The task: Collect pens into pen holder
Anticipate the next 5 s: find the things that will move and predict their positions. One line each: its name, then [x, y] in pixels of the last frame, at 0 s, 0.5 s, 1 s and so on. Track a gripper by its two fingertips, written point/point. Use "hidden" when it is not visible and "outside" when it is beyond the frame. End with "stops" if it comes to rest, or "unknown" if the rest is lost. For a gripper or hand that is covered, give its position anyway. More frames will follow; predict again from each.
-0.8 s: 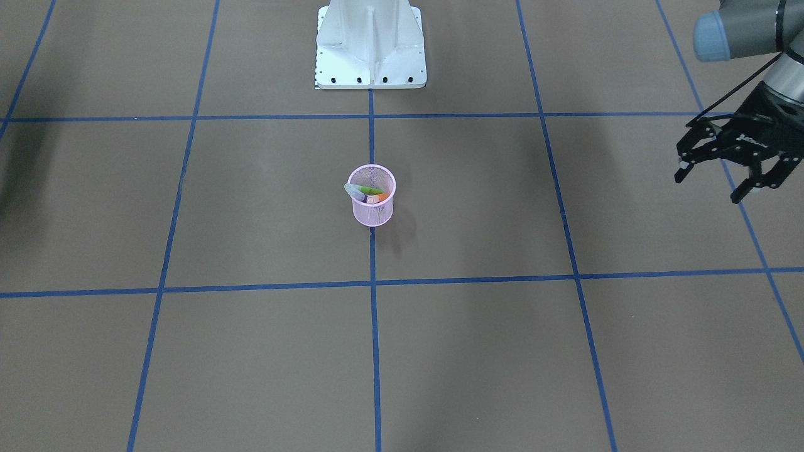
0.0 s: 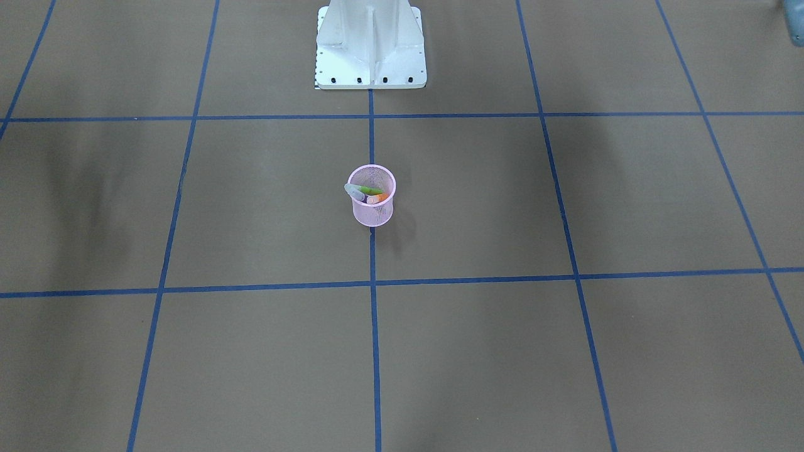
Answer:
yellow highlighter pen: hidden [64, 279] [184, 250] [288, 221] [328, 198] [364, 179] [372, 188] [378, 195] stops
robot's right gripper: outside [42, 294]/[32, 294] [198, 262]/[188, 261] [299, 226]/[289, 227] [340, 208]/[330, 209] [364, 184]/[354, 186] [371, 173]/[355, 177] [391, 156]/[339, 171] [344, 215]/[290, 227] [203, 257]/[139, 264] [44, 253]/outside

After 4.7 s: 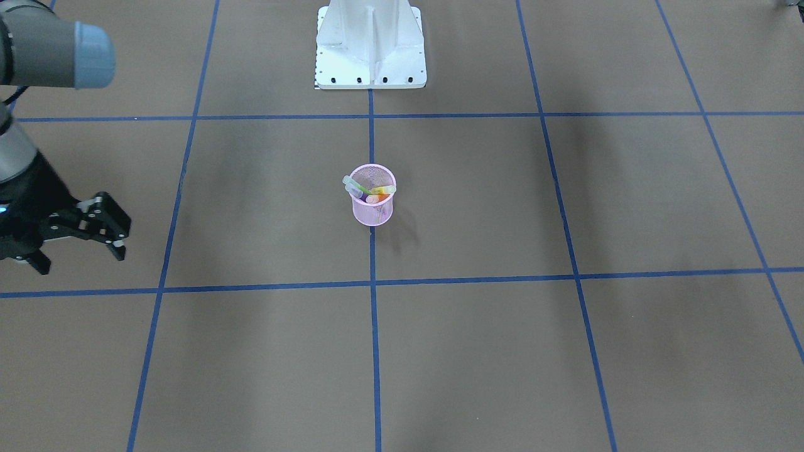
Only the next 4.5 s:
robot's right gripper: [124, 257]/[55, 270] outside outside outside outside stops

